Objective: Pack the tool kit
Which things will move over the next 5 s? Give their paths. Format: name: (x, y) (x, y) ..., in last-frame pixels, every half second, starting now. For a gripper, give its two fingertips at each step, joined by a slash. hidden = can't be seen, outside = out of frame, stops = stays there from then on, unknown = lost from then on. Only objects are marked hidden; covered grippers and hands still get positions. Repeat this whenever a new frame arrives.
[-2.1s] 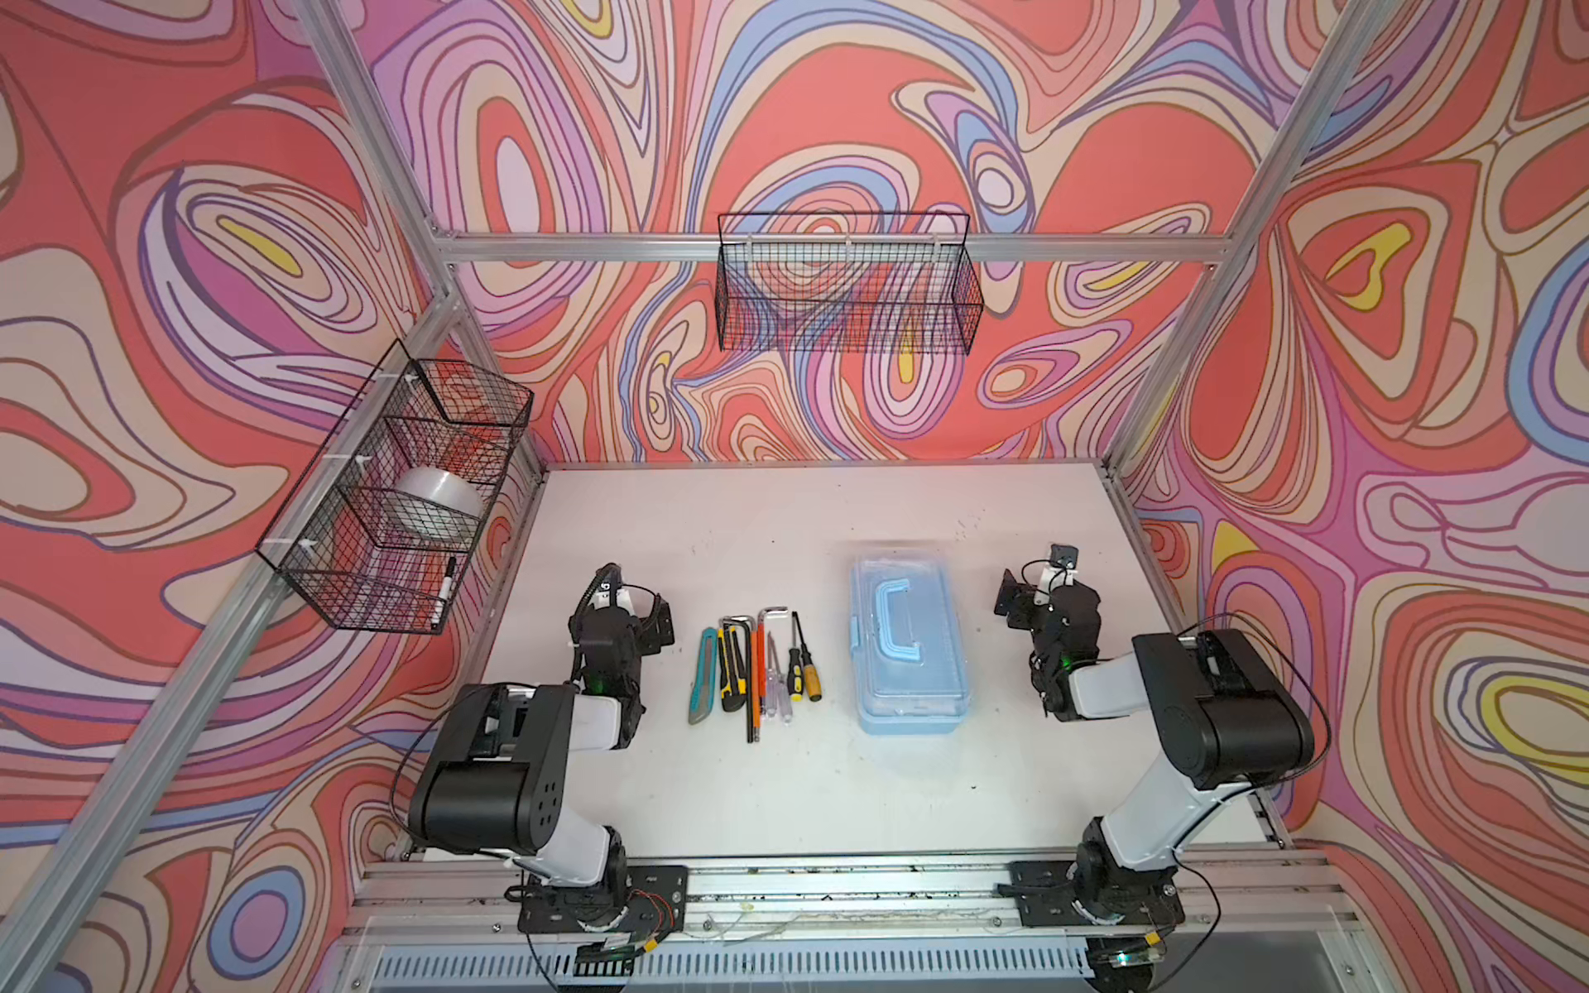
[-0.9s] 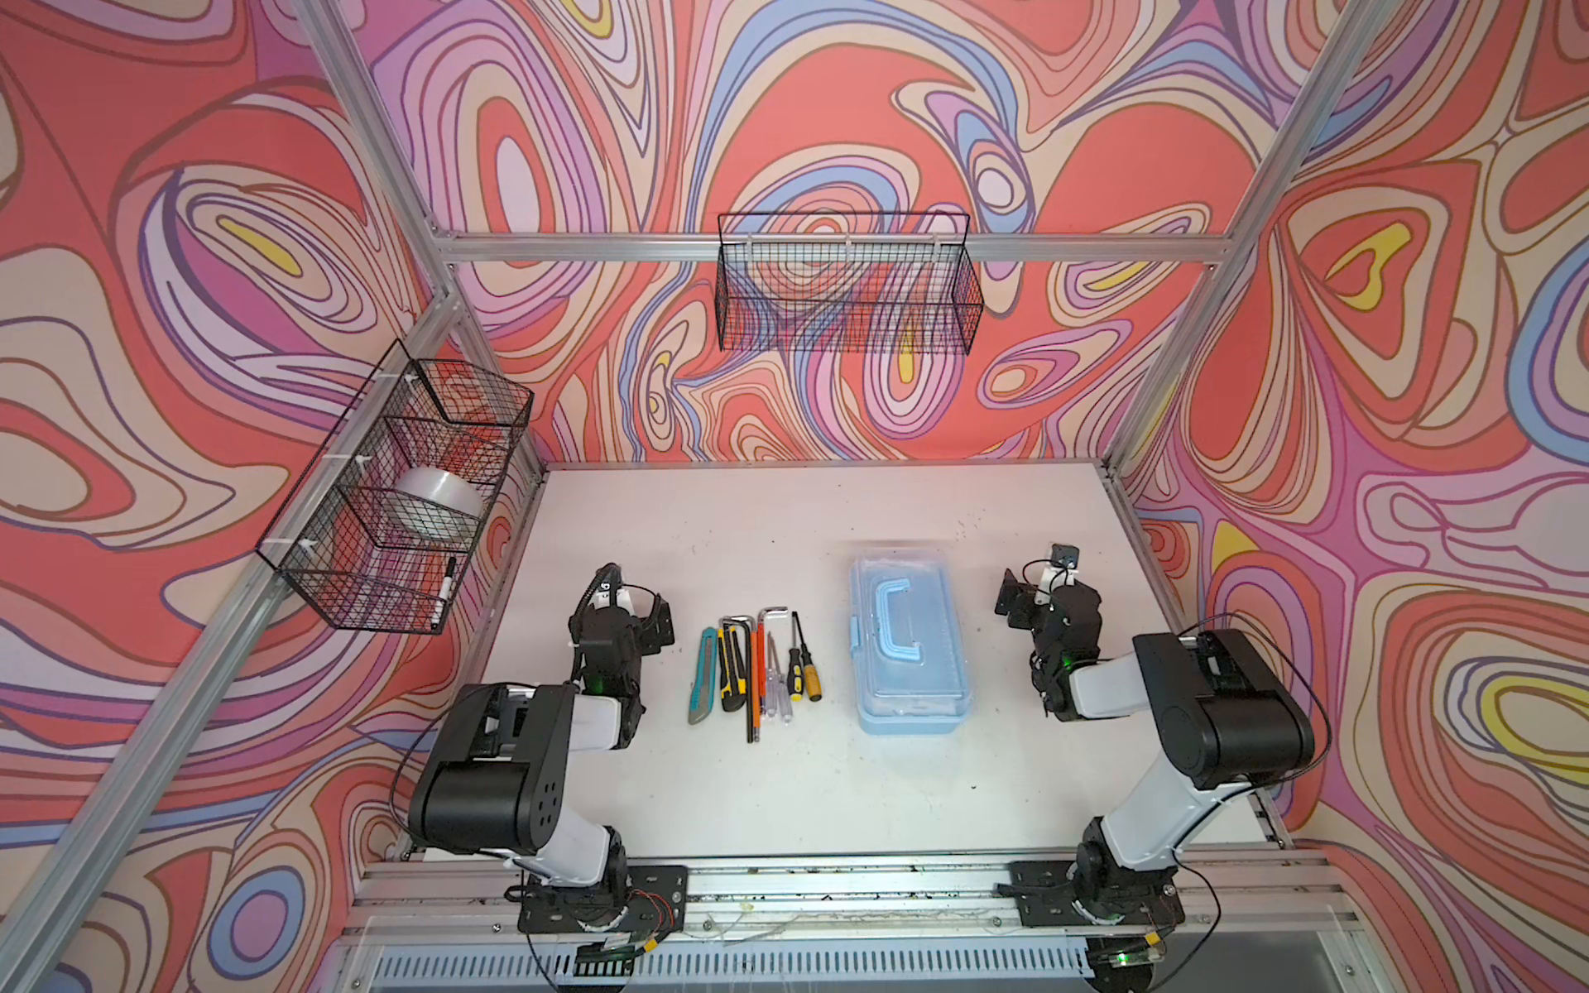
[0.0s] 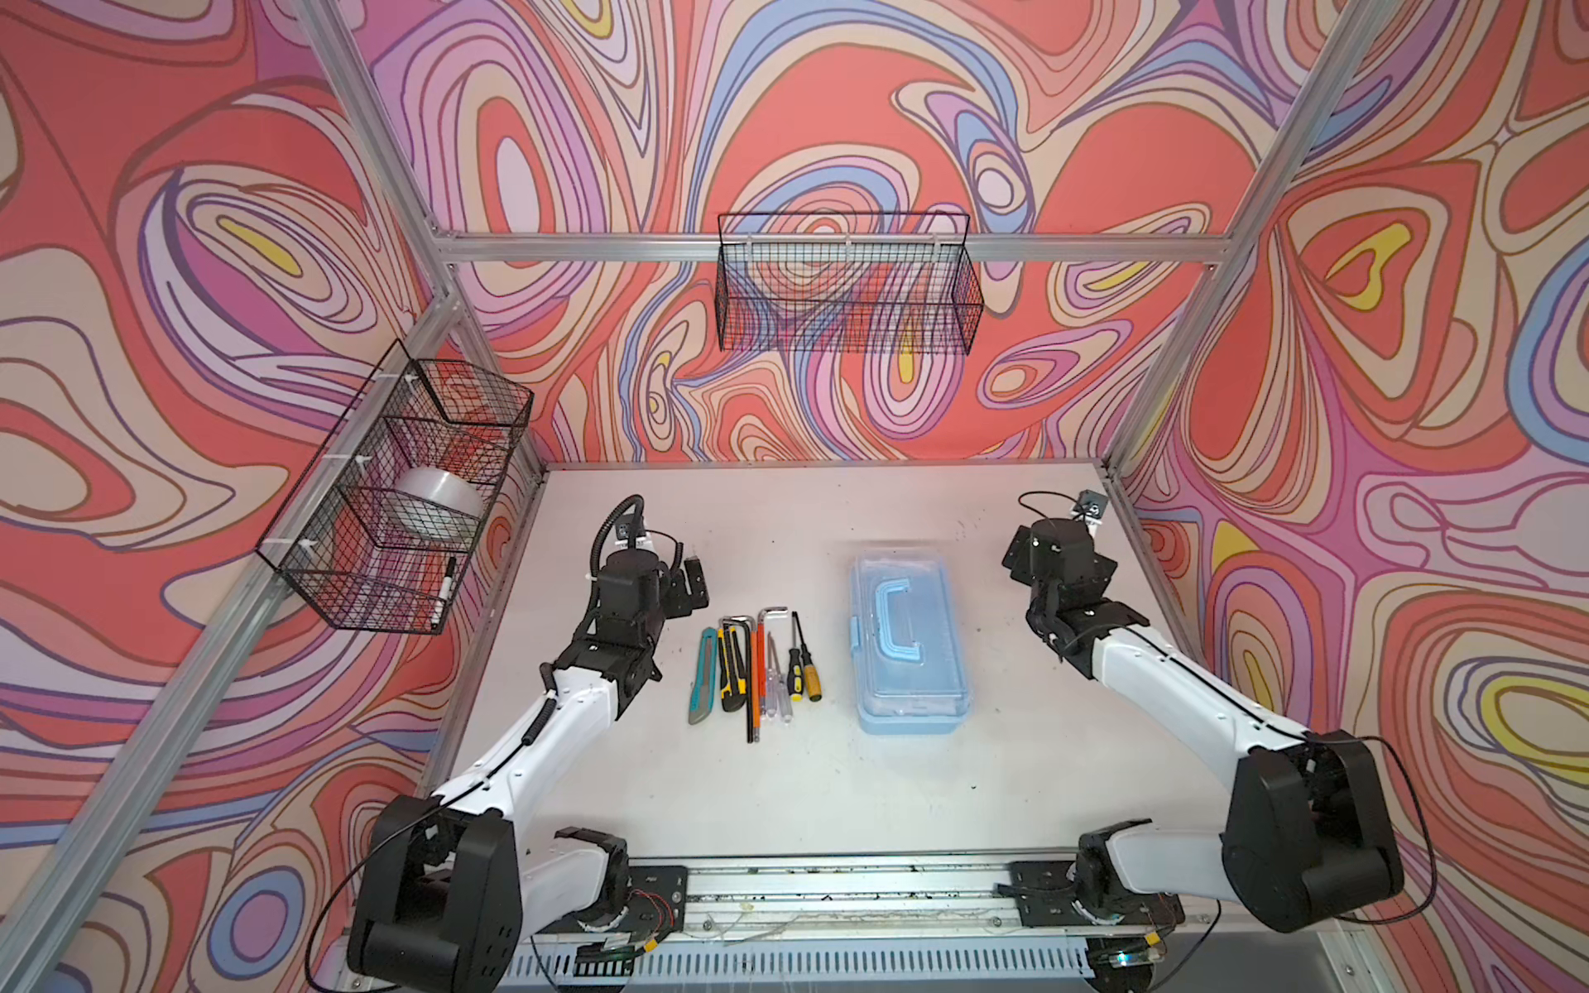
robot's left gripper: (632, 570)/(693, 560) (673, 586)/(733, 579) (726, 599)/(777, 588) (785, 628)/(830, 621) (800, 626)/(844, 620) (811, 625)/(855, 620) (819, 630)/(864, 625) (817, 629)/(862, 624) (819, 629)/(864, 624) (824, 622)/(868, 619) (815, 605)/(854, 597)
robot's right gripper: (1027, 532)/(1084, 554) (925, 558)/(976, 568) (898, 593)/(934, 597) (882, 613)/(906, 616) (875, 616)/(897, 620) (876, 611)/(893, 618) (874, 610)/(891, 620) (874, 608)/(887, 620) (872, 618)/(879, 625) (880, 624)/(883, 627) (899, 580)/(900, 584)

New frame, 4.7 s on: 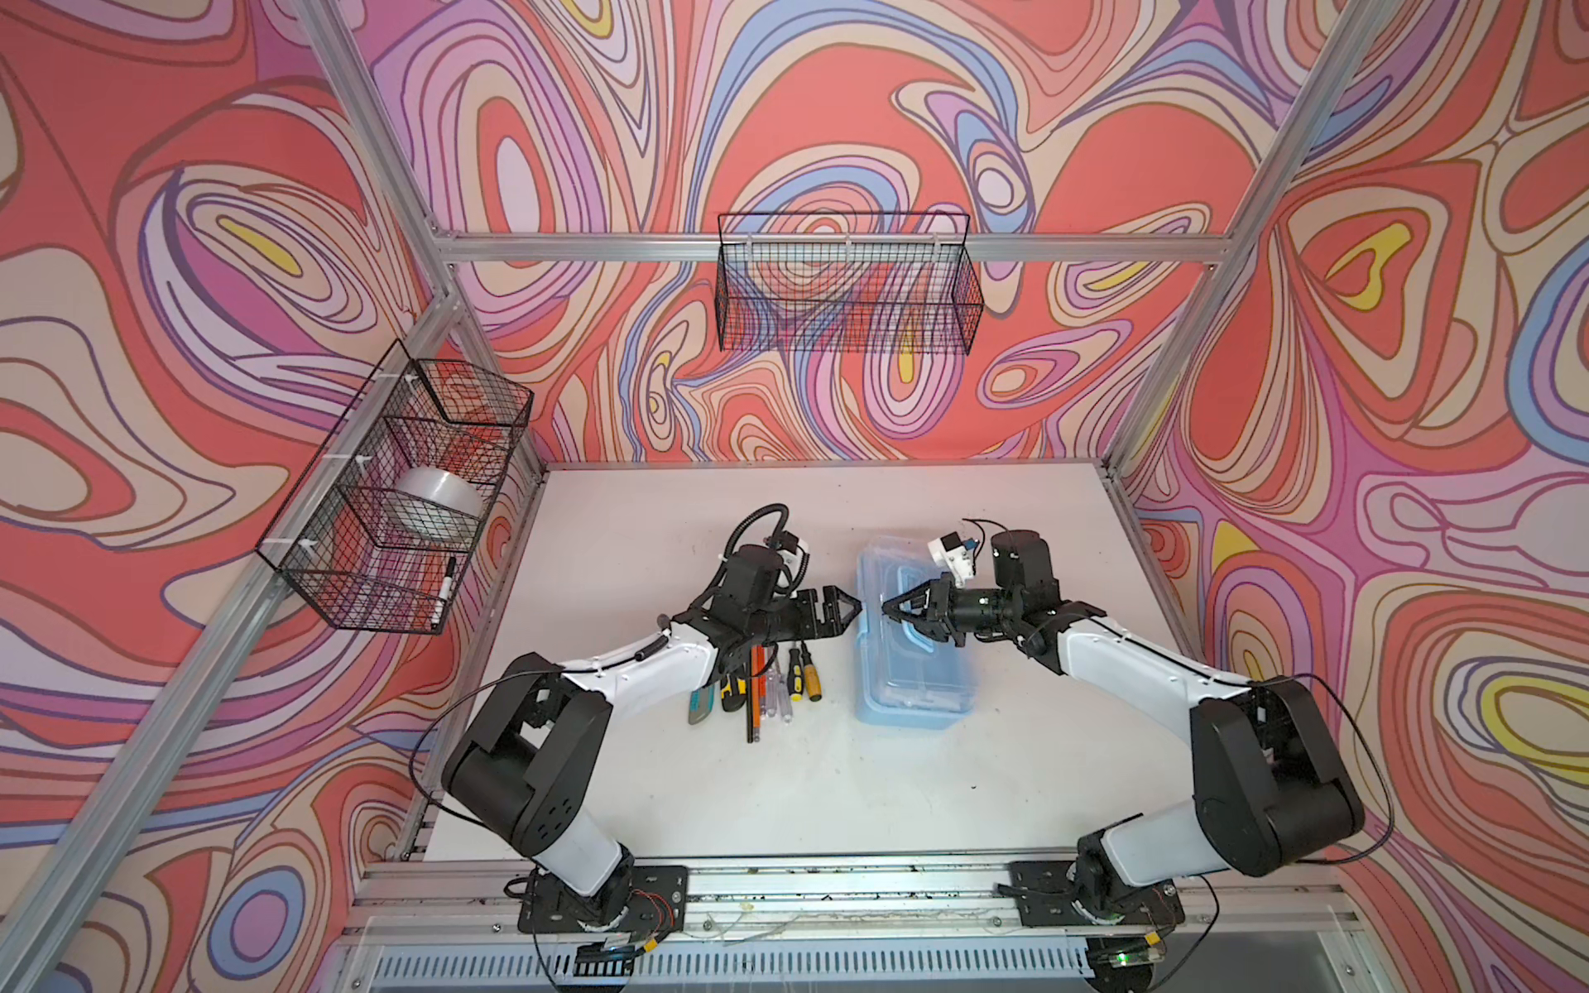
robot's left gripper: (817, 613)/(859, 607) (820, 605)/(855, 595) (841, 606)/(868, 591) (859, 602)/(882, 586) (861, 605)/(878, 580) (858, 566)/(871, 548) (822, 585)/(853, 571) (822, 591)/(857, 577) (829, 591)/(863, 575) (850, 578)/(877, 560) (856, 577)/(882, 559)
robot's right gripper: (885, 607)/(887, 610) (906, 574)/(906, 579) (910, 590)/(909, 594) (911, 589)/(910, 593) (912, 585)/(911, 588) (909, 586)/(909, 590) (885, 601)/(887, 604) (882, 599)/(884, 602) (880, 597)/(881, 601) (880, 598)/(880, 602) (885, 590)/(893, 605)

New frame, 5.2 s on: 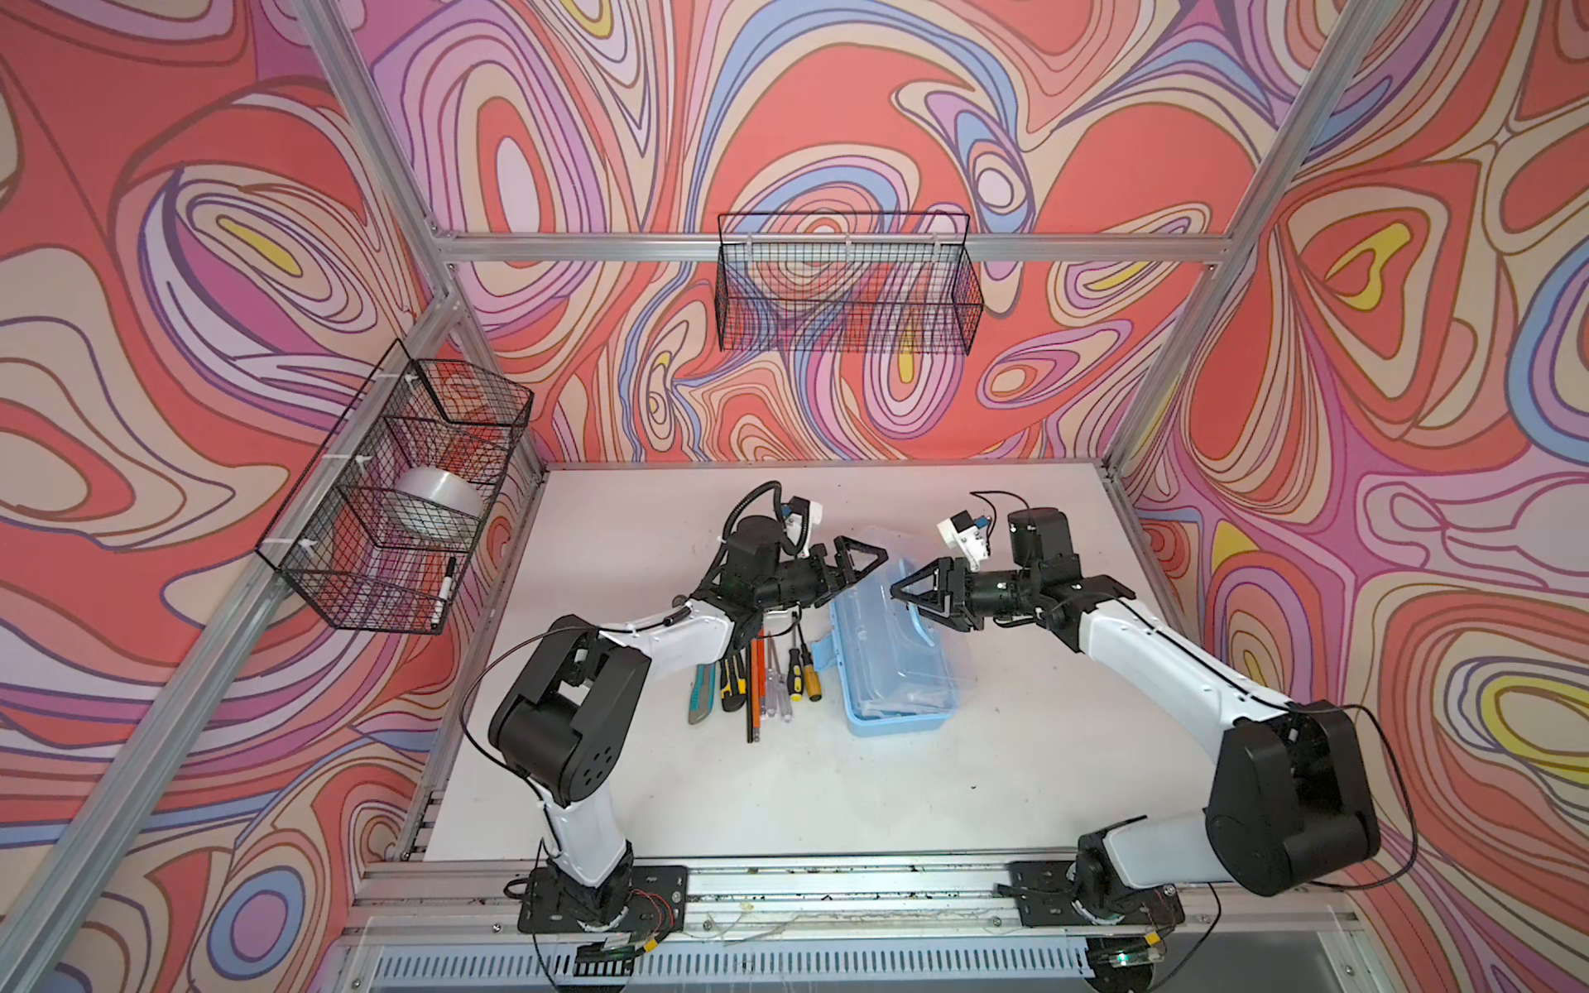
blue toolbox with clear lid: (889, 636) (910, 639) (933, 642) stops
robot's left gripper: (860, 576)/(887, 558) (909, 550)/(941, 537) (944, 554)/(983, 545) (823, 561)/(879, 564) (701, 616)/(758, 612) (715, 652)/(741, 650) (736, 655)/(750, 653) stops
robot's right gripper: (893, 590)/(907, 604) (981, 558)/(1008, 576) (1034, 585)/(1073, 606) (1026, 600)/(1056, 612) (885, 641)/(915, 636) (870, 651)/(891, 649) stops

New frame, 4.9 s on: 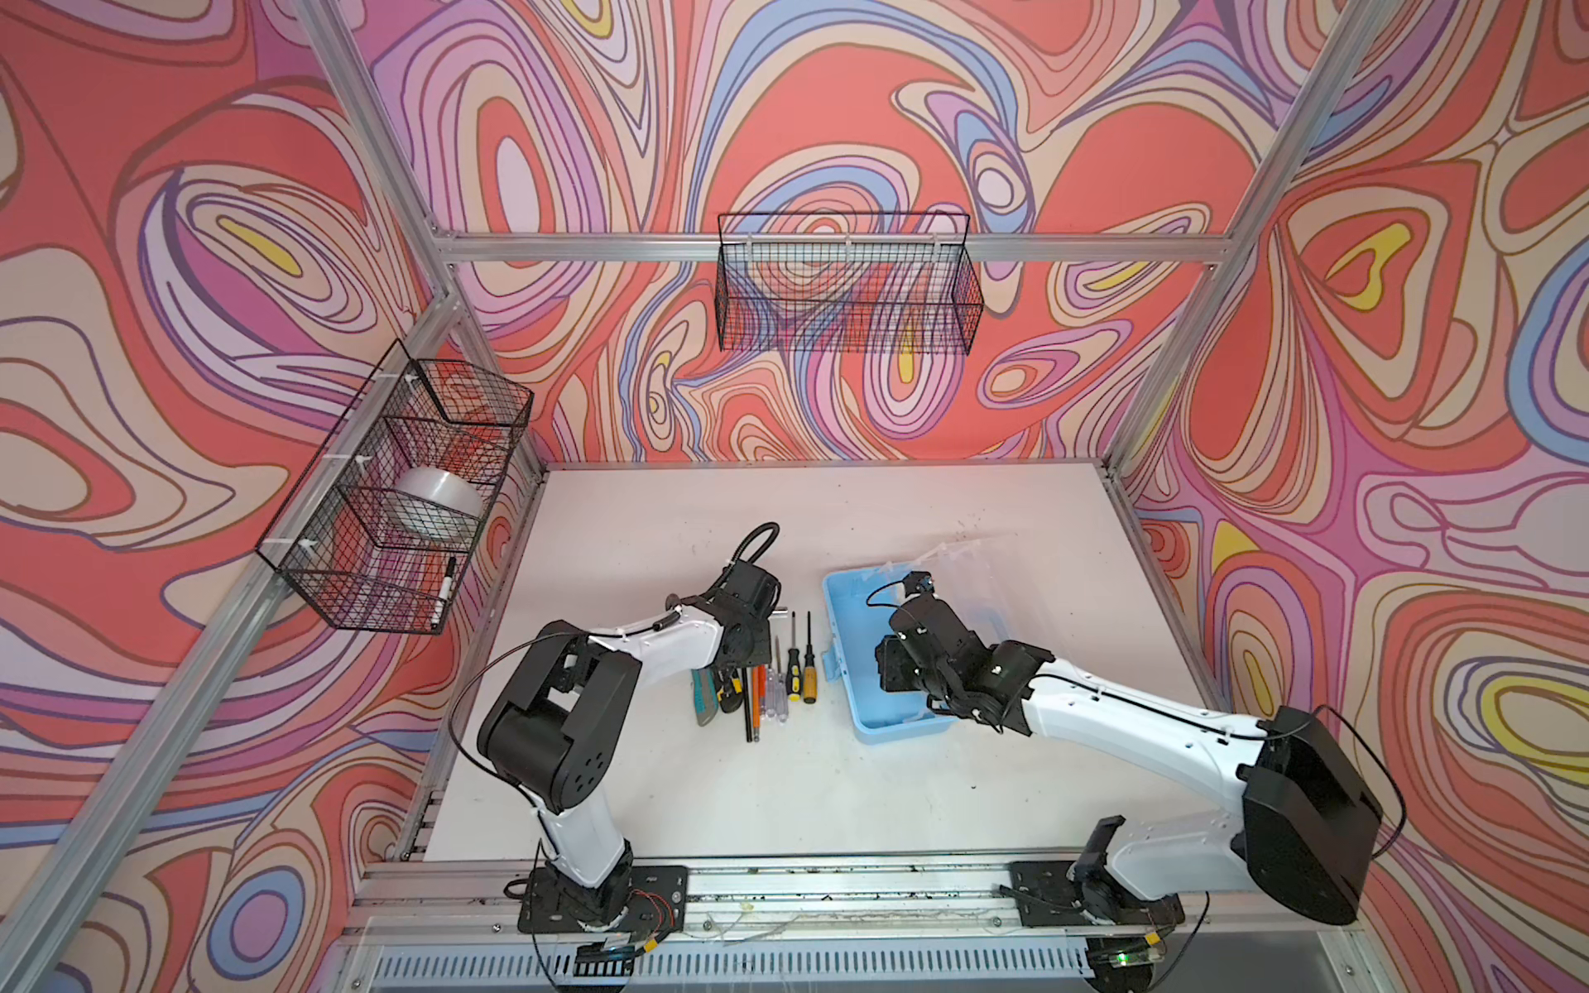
black hex key: (747, 673) (742, 678) (723, 638) (861, 652) (895, 655) stops
robot's left gripper: (740, 649)/(748, 649) (745, 648)/(746, 648) (764, 598)/(765, 598) (873, 607)/(873, 607) (886, 622)/(887, 622) (893, 612)/(894, 612) (884, 613)/(895, 610) (849, 598)/(864, 597) (749, 619)/(765, 620) (744, 642)/(755, 643) (748, 652)/(758, 652)
robot's right gripper: (876, 652)/(895, 651) (874, 650)/(893, 649) (870, 648)/(888, 648) (901, 626)/(919, 629) (918, 627)/(935, 630) (924, 636)/(943, 638) (925, 635)/(944, 638) (915, 631)/(934, 632) (863, 650)/(883, 647) stops

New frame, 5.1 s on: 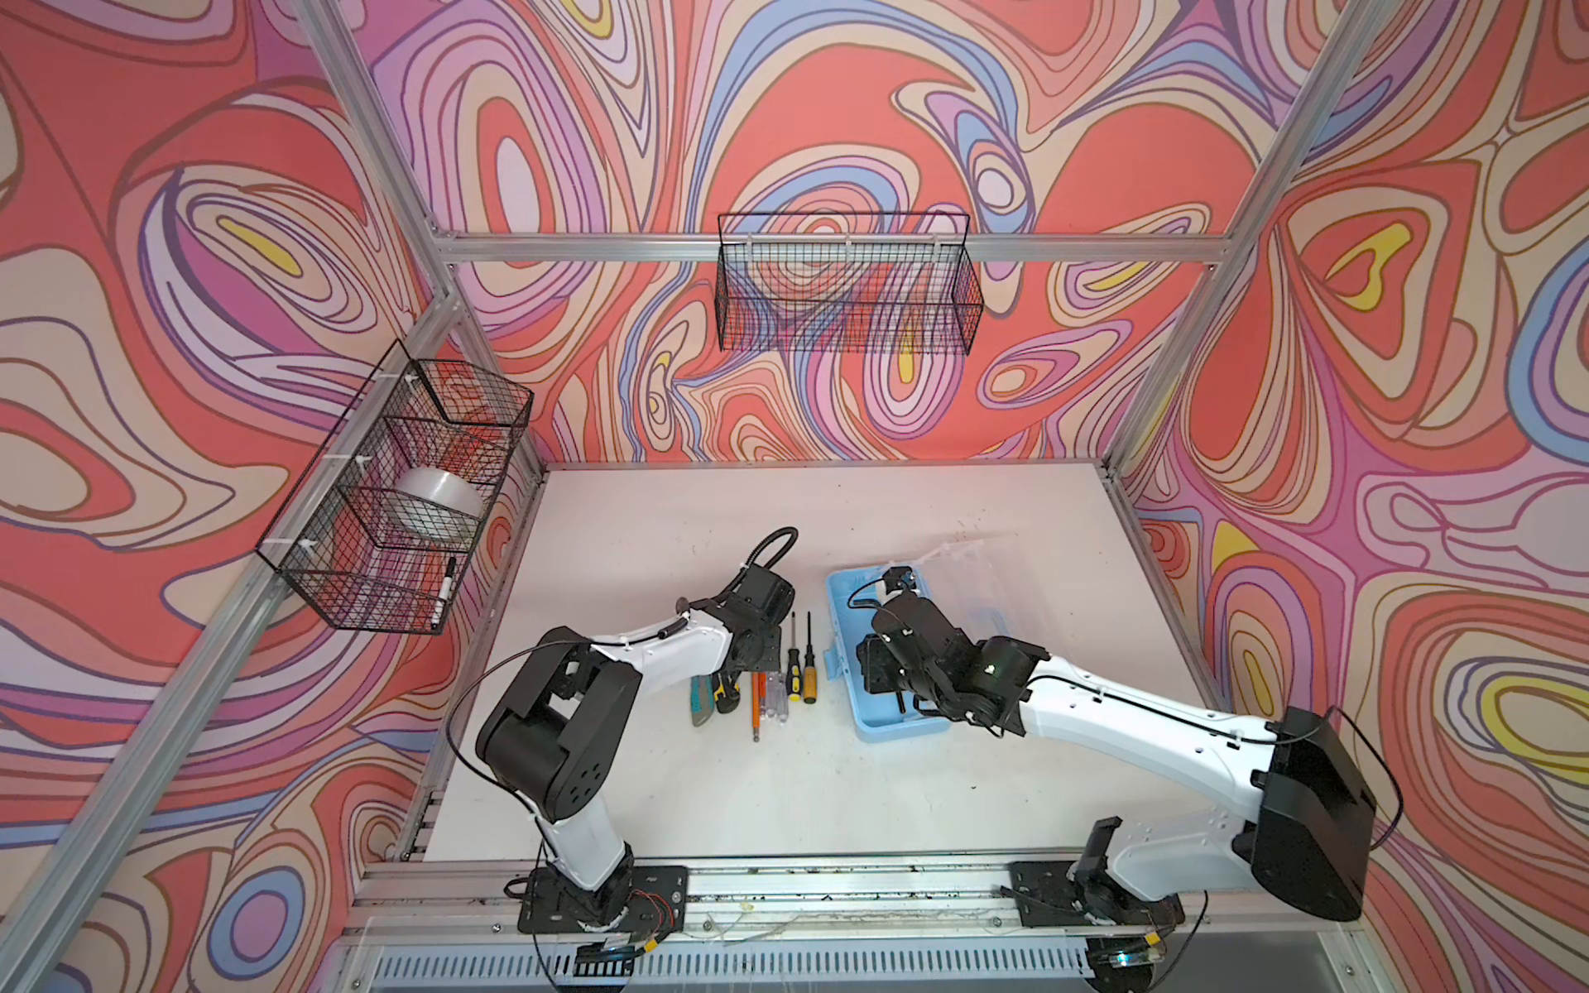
orange-handled hex key: (760, 673) (760, 673) (778, 655) (797, 638) (826, 648) (854, 657) (872, 663) stops
robot's left gripper: (749, 651)/(758, 651) (751, 654)/(760, 655) (752, 654)/(754, 654) (796, 606)/(798, 606) (858, 613)/(859, 613) (869, 616)/(871, 616) (866, 634)/(868, 634) (872, 635)/(878, 633) (874, 632)/(881, 631) (846, 600)/(870, 598) (780, 622)/(809, 621)
robot's right gripper: (858, 650)/(877, 648) (856, 651)/(875, 649) (856, 651)/(875, 649) (879, 620)/(897, 621) (904, 608)/(922, 609) (908, 617)/(929, 617) (912, 621)/(938, 621) (913, 624)/(942, 624) (916, 622)/(942, 622) (912, 623)/(939, 623) (896, 638)/(921, 637)

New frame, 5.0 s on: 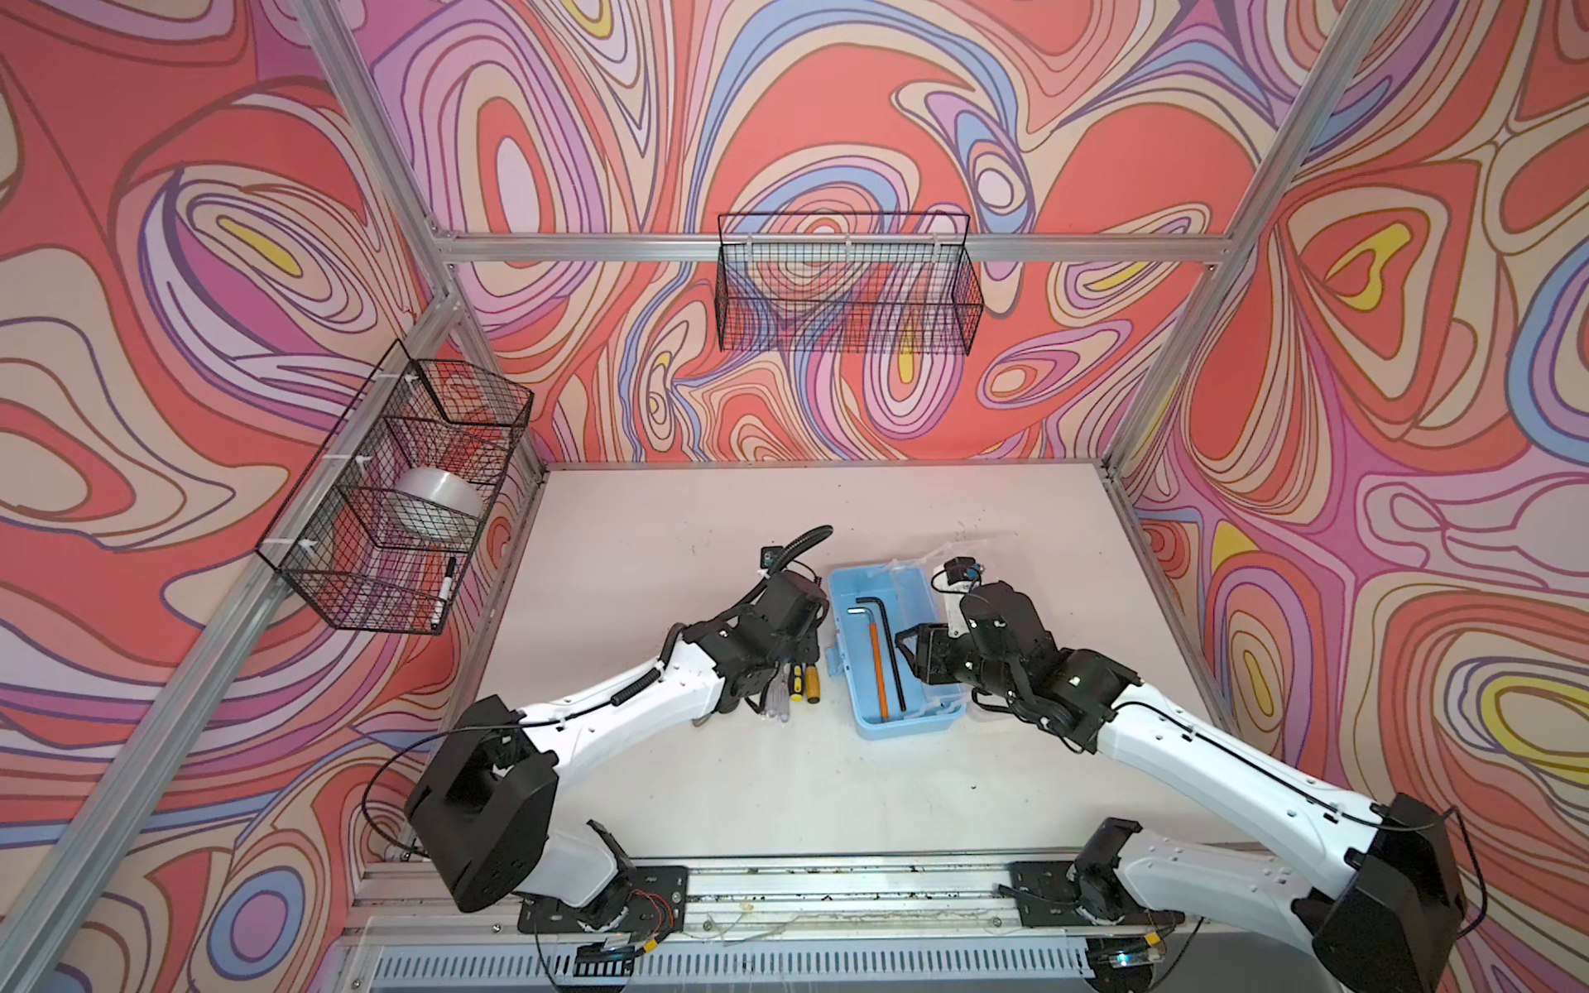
red hex key: (767, 668) (767, 668) (767, 668) (767, 668) (766, 663) (765, 656) (787, 657) (823, 663) (859, 669) stops
robot's left gripper: (780, 622)/(809, 621) (756, 633)/(773, 632) (758, 642)/(772, 641) (759, 644)/(770, 644) (764, 642)/(769, 641) (752, 632)/(754, 632) (826, 619)/(827, 619) (860, 618)/(862, 618) stops

